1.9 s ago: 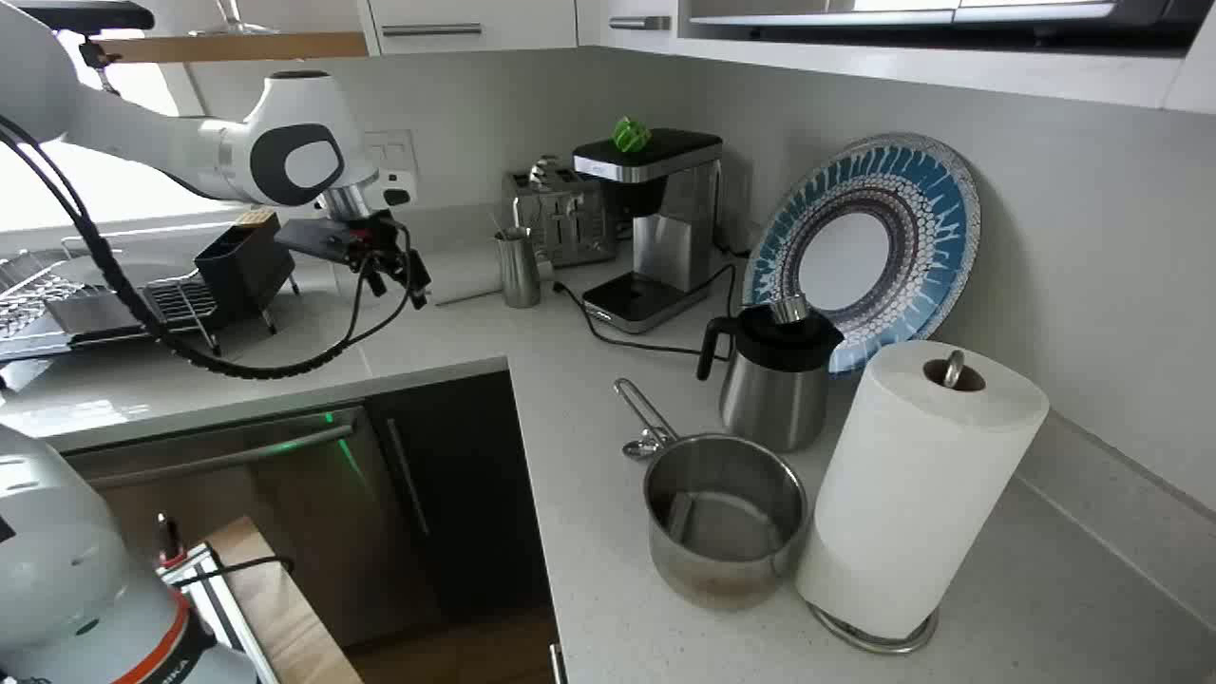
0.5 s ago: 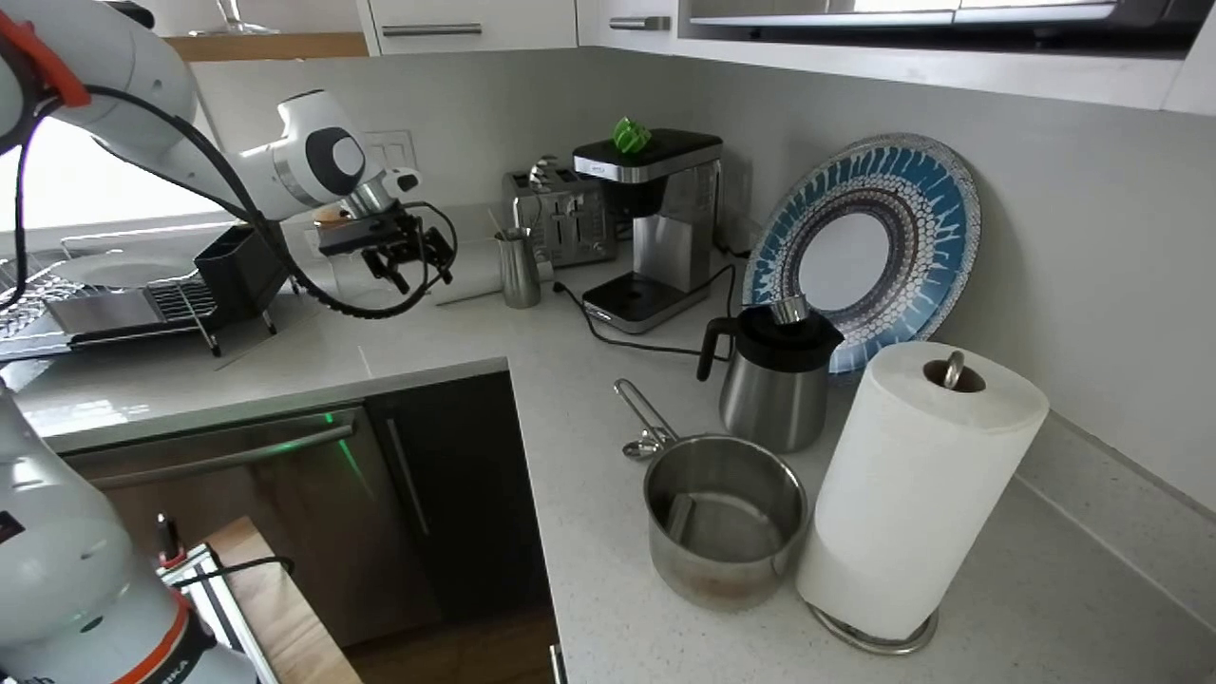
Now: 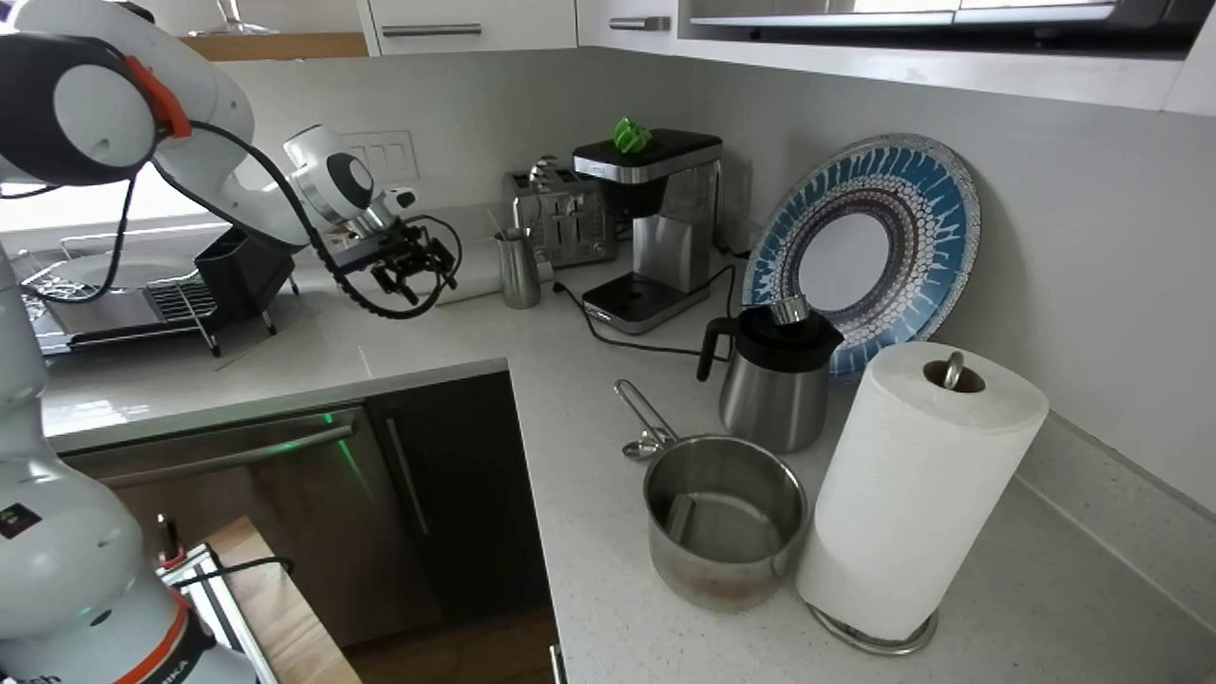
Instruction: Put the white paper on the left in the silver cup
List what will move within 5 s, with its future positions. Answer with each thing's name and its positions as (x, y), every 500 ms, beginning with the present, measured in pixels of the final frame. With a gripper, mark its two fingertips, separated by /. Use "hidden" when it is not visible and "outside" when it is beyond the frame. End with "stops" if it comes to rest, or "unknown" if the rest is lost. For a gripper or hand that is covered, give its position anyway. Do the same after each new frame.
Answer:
rolled white paper: (484, 274) (484, 274) (484, 274) (488, 273) (491, 272) (494, 271) (499, 260) (497, 239) (485, 213) (469, 203) (457, 202)
gripper: (454, 285)/(418, 300) (448, 276)/(413, 290) (456, 281)/(423, 296) (463, 284)/(432, 301) (471, 272)/(446, 293) (474, 272)/(453, 291) (479, 270)/(473, 276) (479, 244)/(478, 245) (465, 211)/(464, 212) (444, 188)/(443, 189) (420, 184)/(419, 184)

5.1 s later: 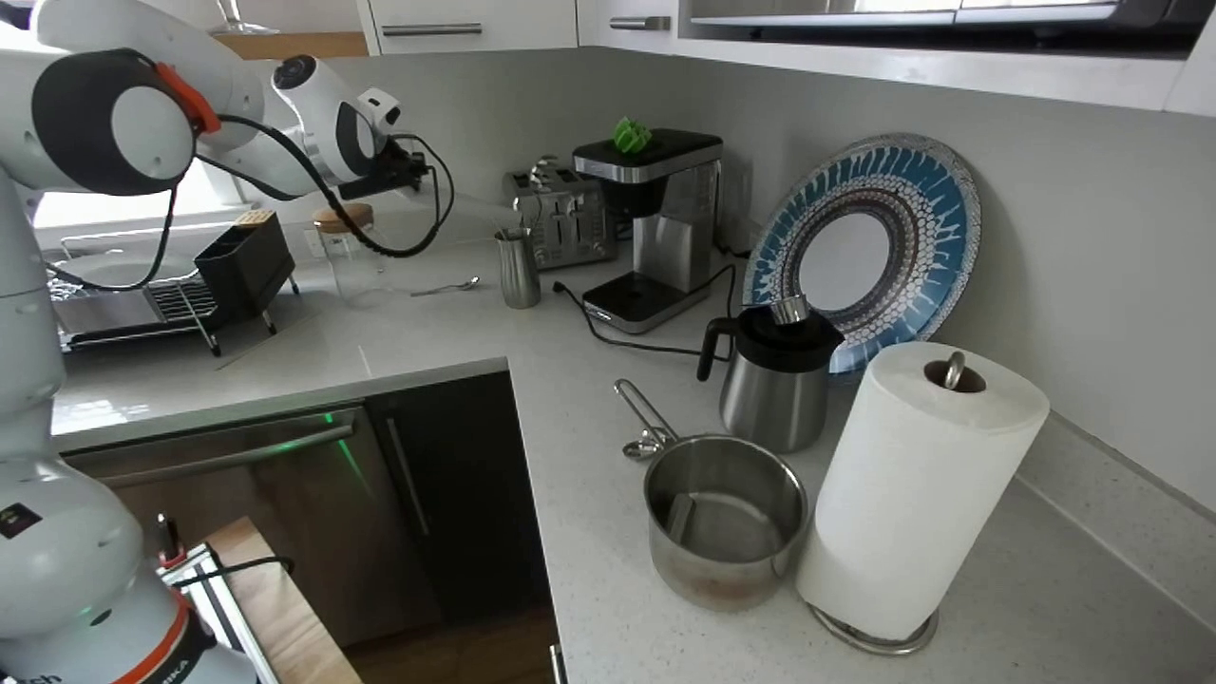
rolled white paper: (456, 201) (445, 201) (431, 204) (414, 207) (399, 210) (394, 195) (390, 192) (376, 199) (376, 207) (385, 152) (403, 127)
gripper: (415, 186)/(414, 187) (406, 177)/(405, 178) (406, 175)/(404, 175) (395, 183)/(393, 184) (390, 190)/(388, 190) (378, 161)/(376, 161) (380, 155)/(378, 155) (369, 167)/(367, 167) (368, 171)/(366, 171) (368, 106)/(366, 106) (372, 81)/(370, 81)

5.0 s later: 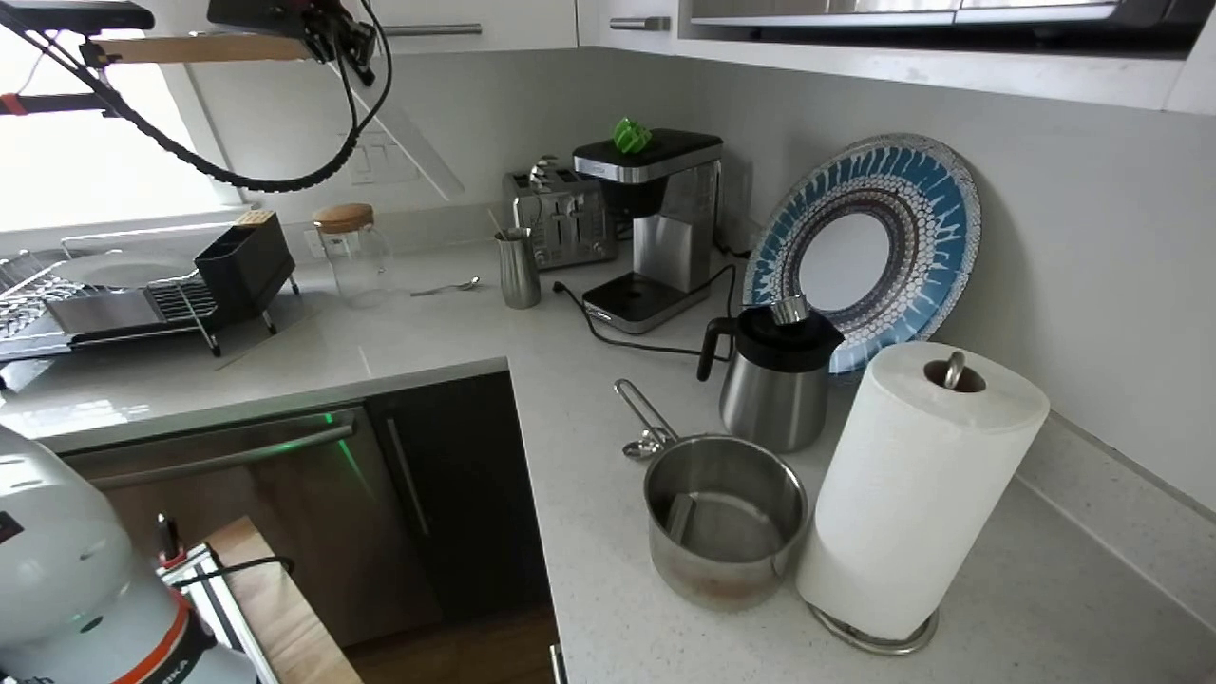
rolled white paper: (403, 127) (418, 114) (431, 120) (443, 134) (454, 148) (470, 169) (480, 191) (491, 213) (500, 216) stops
gripper: (372, 81)/(370, 81) (398, 60)/(396, 59) (398, 61)/(396, 61) (415, 67)/(413, 67) (437, 102)/(435, 102) (456, 120)/(454, 119) (463, 140)/(462, 139) (479, 164)/(472, 159) (508, 156)/(484, 136) (507, 89)/(471, 65) (398, 58)/(352, 35)

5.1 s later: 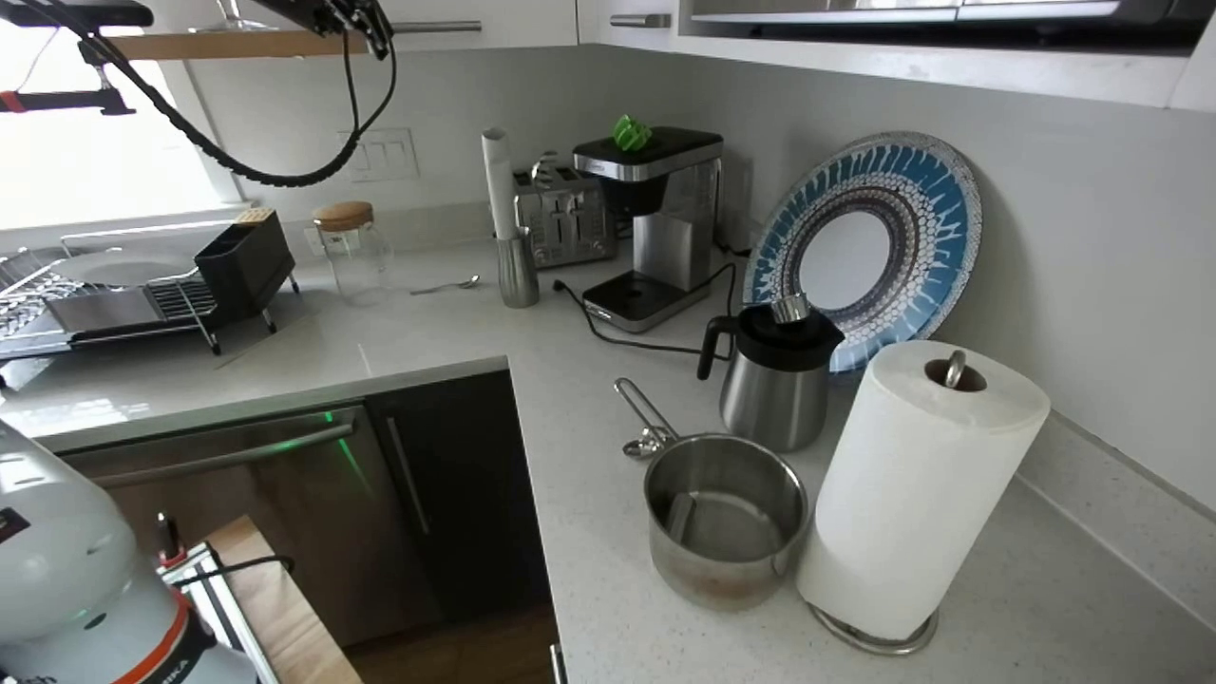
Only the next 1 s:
gripper: (382, 58)/(334, 34) (363, 63)/(313, 38) (303, 105)/(259, 82)

